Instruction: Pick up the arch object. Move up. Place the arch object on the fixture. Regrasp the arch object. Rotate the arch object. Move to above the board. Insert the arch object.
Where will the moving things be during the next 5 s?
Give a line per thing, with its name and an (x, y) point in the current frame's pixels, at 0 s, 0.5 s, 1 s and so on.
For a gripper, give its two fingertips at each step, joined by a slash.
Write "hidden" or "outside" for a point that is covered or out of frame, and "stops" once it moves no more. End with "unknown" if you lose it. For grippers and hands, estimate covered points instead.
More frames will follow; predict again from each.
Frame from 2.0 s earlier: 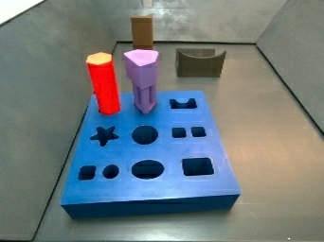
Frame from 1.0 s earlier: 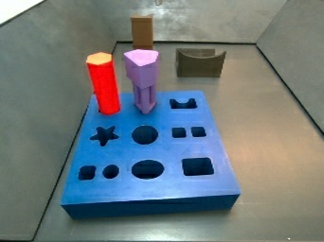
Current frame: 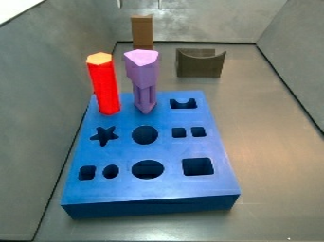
brown arch block: (143, 37) (143, 37) (140, 32) (136, 24) (131, 14) (127, 6) (126, 1) hidden (144, 5) (158, 9) (164, 14)
gripper: (160, 10)/(125, 10) (159, 29)/(126, 29) (149, 31)/(135, 31) (144, 9)/(129, 9) outside outside outside outside outside outside outside

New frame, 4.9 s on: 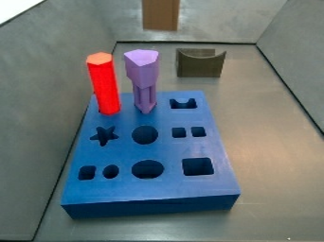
brown arch block: (160, 12) (176, 23) (189, 31) (194, 37) (194, 49) (189, 60) (190, 62) (192, 63) (193, 60) (186, 60) (185, 61)
gripper: outside outside outside (212, 5)/(185, 5) (207, 33)/(184, 33) (202, 44)/(180, 45) (201, 49)/(179, 51) (202, 45)/(182, 47) (202, 42)/(182, 44) (196, 42)/(176, 44) (195, 44)/(175, 45)

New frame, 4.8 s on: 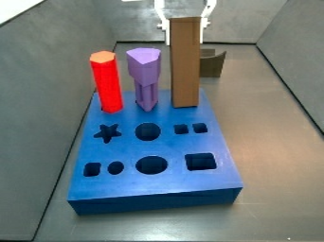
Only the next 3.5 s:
brown arch block: (185, 61) (184, 61) (184, 61) (183, 64) (181, 71) (178, 78) (177, 82) (179, 87)
blue board with shaped holes: (152, 151) (152, 151) (152, 151) (151, 153) (148, 156) (146, 159) (143, 161) (140, 165)
red hexagonal peg: (107, 82) (107, 83) (106, 83) (105, 84) (102, 86) (99, 88) (96, 89) (93, 91)
purple three-prong peg: (145, 78) (144, 79) (144, 79) (143, 79) (141, 82) (138, 84) (135, 85) (137, 86)
gripper: (195, 44)/(175, 46) (195, 44)/(175, 46) (195, 44)/(174, 46) (194, 45)/(173, 47) (190, 56)/(169, 59) (188, 61)/(167, 65) (187, 69)/(165, 71) (190, 75)/(168, 76)

